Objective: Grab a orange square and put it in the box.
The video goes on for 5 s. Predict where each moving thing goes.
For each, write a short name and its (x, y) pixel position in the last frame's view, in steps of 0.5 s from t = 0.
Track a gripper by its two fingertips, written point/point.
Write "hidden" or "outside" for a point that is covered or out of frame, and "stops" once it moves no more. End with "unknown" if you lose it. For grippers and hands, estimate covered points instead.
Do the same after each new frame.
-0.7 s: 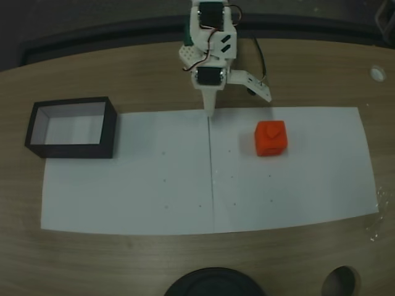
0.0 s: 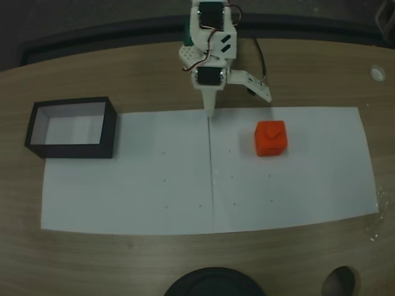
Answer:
orange cube: (271, 138) (271, 138) (271, 138) (271, 138) (271, 138) (271, 138) (271, 138) (258, 147) (241, 158) (85, 122) (65, 114)
gripper: (212, 118)/(212, 118) (212, 118)/(212, 118) (212, 118)/(212, 118) (229, 124)/(233, 125) (268, 101)/(280, 106) (278, 117)/(290, 136) (280, 123)/(294, 145) (269, 133)/(279, 156) (260, 144)/(266, 158) (79, 121)/(63, 126) (56, 111)/(42, 115)

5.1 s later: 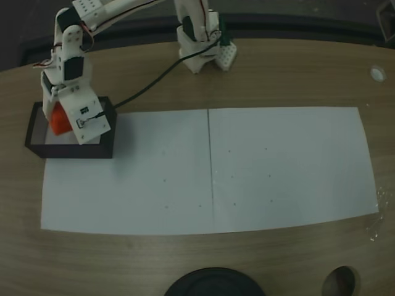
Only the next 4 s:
orange cube: (66, 117) (72, 123) (77, 128) stops
gripper: (60, 117)/(46, 122) (63, 120)/(42, 129) (103, 87)/(101, 88) outside outside (210, 76)/(210, 76) (240, 112)/(240, 112) (233, 115)/(233, 115) (226, 116)/(226, 116)

